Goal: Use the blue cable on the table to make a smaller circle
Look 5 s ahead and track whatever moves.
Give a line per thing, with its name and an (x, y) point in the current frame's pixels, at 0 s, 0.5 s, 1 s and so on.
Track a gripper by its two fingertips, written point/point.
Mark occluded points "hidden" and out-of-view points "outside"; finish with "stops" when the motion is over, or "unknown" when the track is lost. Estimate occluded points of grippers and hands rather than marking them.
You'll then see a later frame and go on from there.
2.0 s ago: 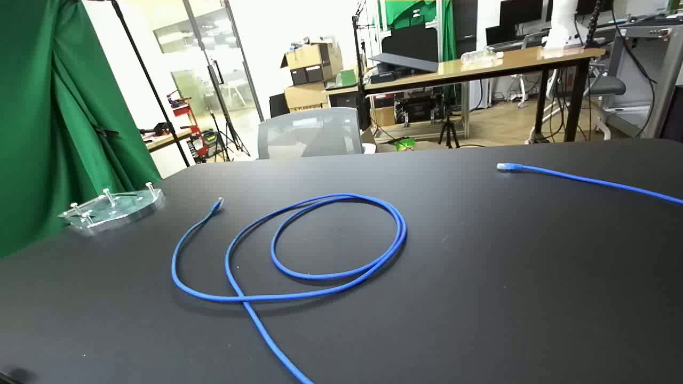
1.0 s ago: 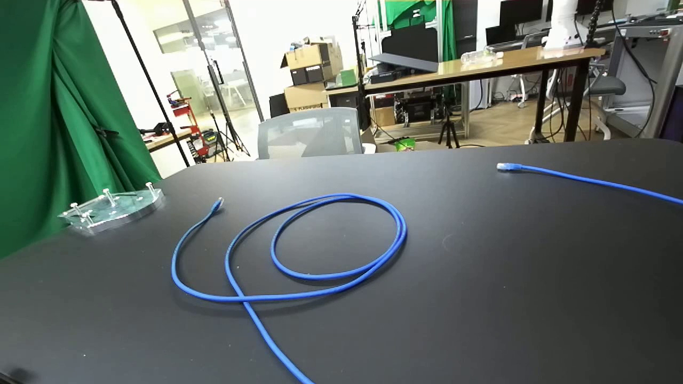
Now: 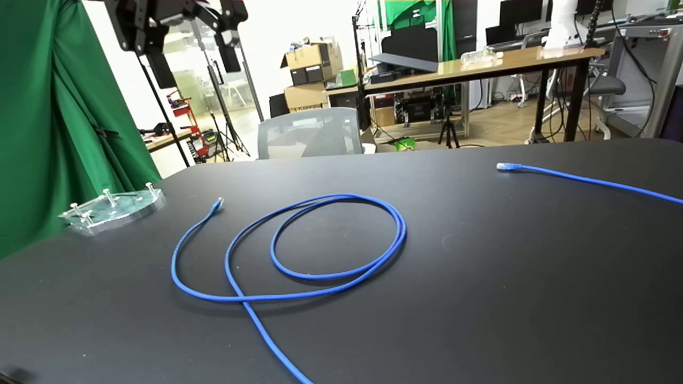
blue ethernet cable: (341, 254) (341, 254) (341, 254) (341, 254) (341, 254) (341, 254) (341, 254) (341, 253) (341, 249) (346, 240) (365, 233)
gripper: (233, 71)/(172, 86) (243, 79)/(189, 91) (257, 132)/(216, 139) (249, 183)/(210, 185) (255, 189)/(215, 193) (257, 221)/(215, 226) (260, 231)/(222, 237) (250, 232)/(235, 235) (238, 229)/(235, 229) (252, 172)/(249, 172) (296, 102)/(294, 102)

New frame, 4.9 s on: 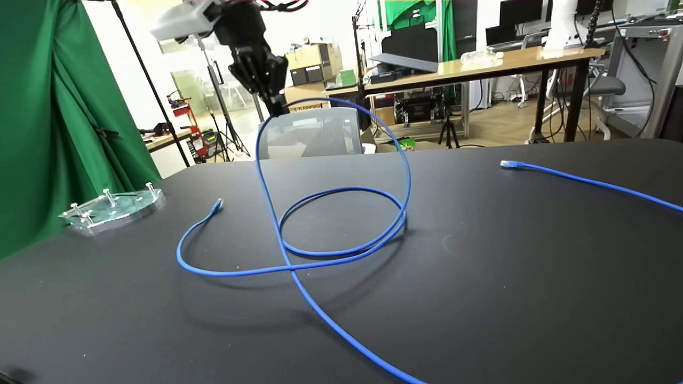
blue ethernet cable: (355, 226) (393, 252) (430, 278) (433, 292) (430, 304) stops
gripper: (279, 115)/(277, 114) (351, 103)/(349, 103) (400, 159)/(398, 157) (381, 210)/(381, 207) (339, 220)/(338, 201) (265, 205)/(253, 184) (218, 222)/(191, 206) (194, 260)/(145, 246) (268, 255)/(214, 260) (283, 228)/(245, 232) (274, 236)/(244, 234)

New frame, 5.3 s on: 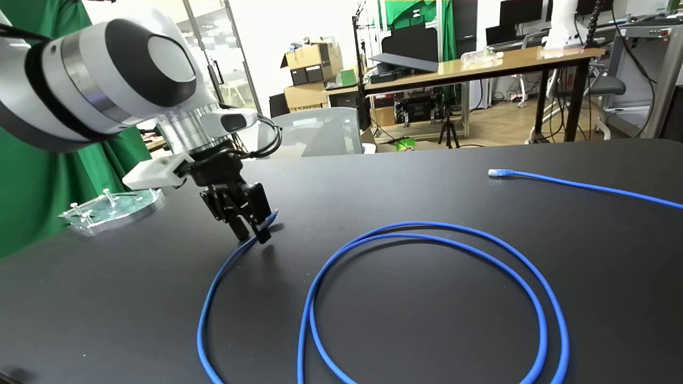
blue ethernet cable: (429, 307) (425, 306) (422, 306) (430, 300) (437, 298) (439, 302) (435, 306) (425, 304) (408, 291) (390, 278) (358, 262)
gripper: (264, 239)/(244, 236) (254, 234)/(250, 233) (253, 235)/(252, 235) (305, 190)/(304, 189) (368, 187)/(367, 186) (380, 217)/(380, 215) (393, 255)/(394, 253) (387, 253)/(388, 251) (390, 237)/(390, 235) (348, 216)/(348, 215) (301, 210)/(300, 209)

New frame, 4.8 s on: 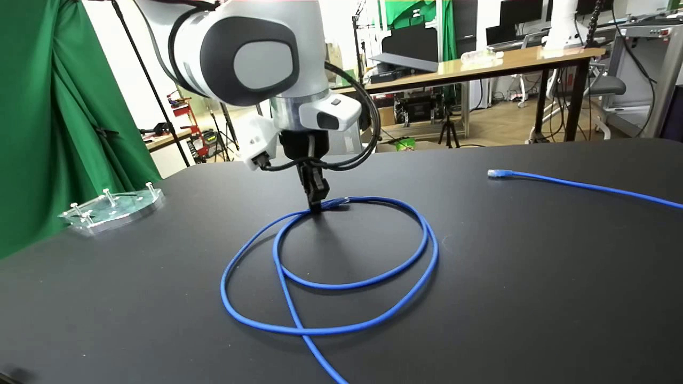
blue ethernet cable: (365, 265) (349, 259) stops
gripper: (317, 211)/(316, 210) (291, 210)/(289, 208) (304, 195)/(290, 185) (331, 154)/(295, 146) (347, 148)/(293, 138) (345, 149)/(290, 140) (397, 121)/(337, 125) (538, 77)/(454, 88) (581, 71)/(486, 88) (668, 48)/(561, 84) (668, 56)/(573, 93)

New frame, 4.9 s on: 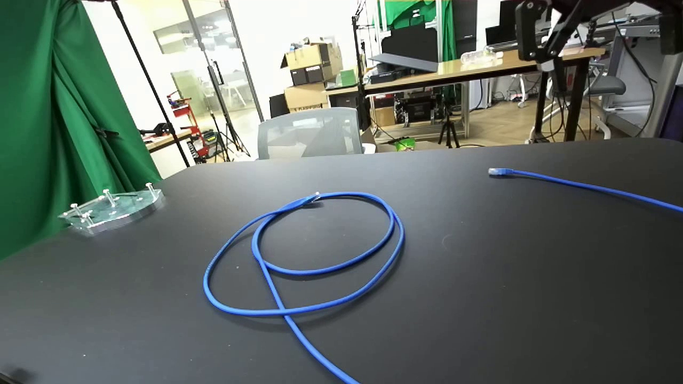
blue ethernet cable: (349, 259) (349, 259) (349, 259) (349, 259) (349, 259) (349, 259) (350, 259) (351, 258) (367, 258) (400, 259) (400, 260)
gripper: (670, 54)/(567, 90) (670, 76)/(602, 110) outside/(625, 159) outside/(631, 166) outside/(631, 202) outside/(638, 225) outside/(666, 226) (682, 221)/(677, 222) (635, 205)/(630, 205) (599, 168)/(596, 169) (557, 165)/(555, 166)

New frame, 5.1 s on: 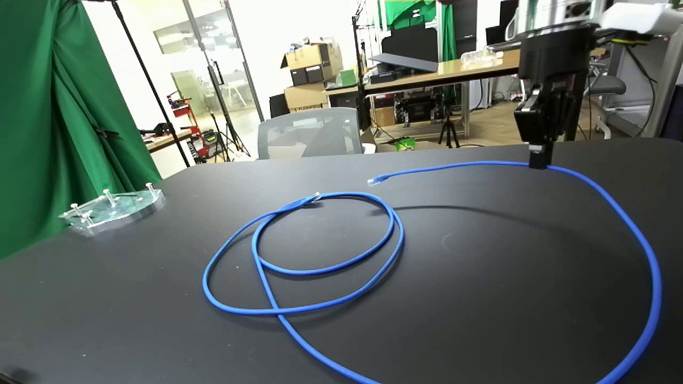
blue ethernet cable: (400, 260) (392, 263) (385, 265) (378, 264) (365, 263) (352, 264) (348, 265) (350, 265) (350, 265) (334, 258) (331, 257)
gripper: (542, 170)/(540, 171) (484, 181)/(483, 182) (455, 189)/(454, 190) (424, 180)/(423, 181) (384, 172)/(384, 172) (354, 174)/(354, 174) (350, 171)/(351, 171) (352, 172)/(352, 172) (354, 174)/(354, 175) (323, 169)/(323, 169) (319, 175)/(319, 175)

